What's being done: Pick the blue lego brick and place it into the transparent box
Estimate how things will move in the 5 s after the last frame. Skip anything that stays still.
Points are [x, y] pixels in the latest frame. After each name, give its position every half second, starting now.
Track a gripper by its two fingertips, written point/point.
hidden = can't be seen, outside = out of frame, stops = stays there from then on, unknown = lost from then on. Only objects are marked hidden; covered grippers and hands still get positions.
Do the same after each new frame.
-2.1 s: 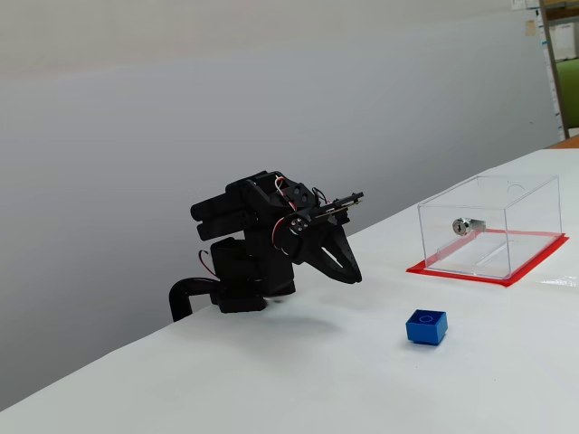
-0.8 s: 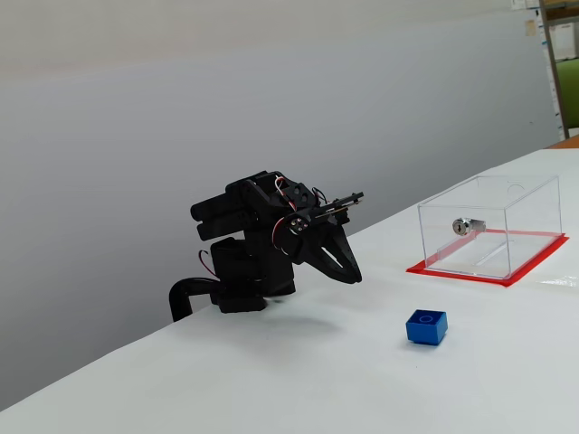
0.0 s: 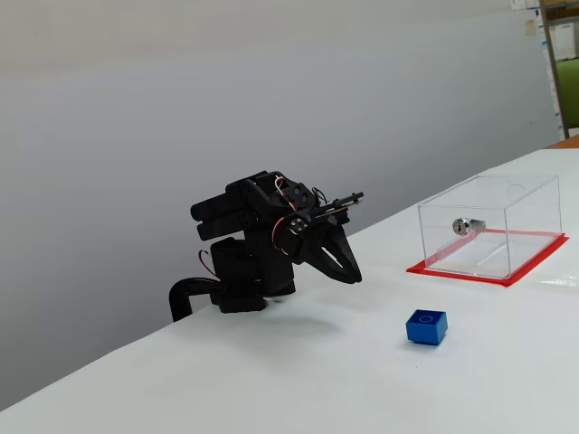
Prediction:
gripper: [355, 299]/[355, 299] [355, 299]/[355, 299] [355, 299]/[355, 299] [355, 299]/[355, 299] [355, 299]/[355, 299] [355, 299]/[355, 299] [364, 293]/[364, 293] [358, 285]/[358, 285] [361, 278]/[361, 278] [383, 279]/[371, 285] [415, 283]/[396, 295]

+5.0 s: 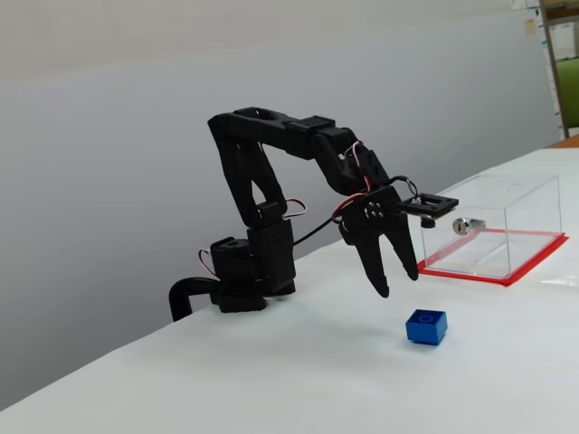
blue lego brick: [426, 327] [426, 327] [426, 327] [426, 327] [426, 328] [426, 329] [429, 325] [441, 289] [452, 197] [441, 163] [462, 127]
gripper: [415, 283]/[396, 295] [441, 292]/[424, 305] [441, 298]/[424, 312] [439, 298]/[420, 315] [442, 313]/[422, 331] [438, 324]/[417, 342] [437, 328]/[428, 336] [454, 297]/[446, 304] [464, 191]/[458, 195] [448, 171]/[446, 174] [462, 126]/[467, 126]

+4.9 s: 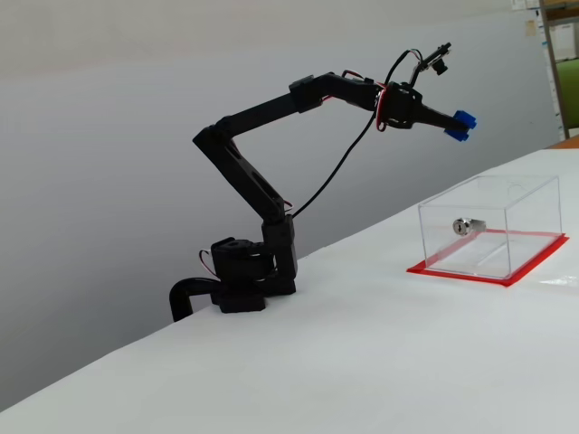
blue lego brick: [460, 126] [468, 134] [469, 133] [481, 240] [482, 255] stops
gripper: [463, 129]/[466, 130] [469, 134]/[475, 135] [470, 134]/[476, 135] [468, 142]/[482, 144] [468, 143]/[480, 145] [457, 124]/[457, 124] [421, 138]/[421, 138] [381, 205]/[381, 205] [375, 258]/[374, 258] [364, 285]/[363, 285] [354, 300]/[354, 300]

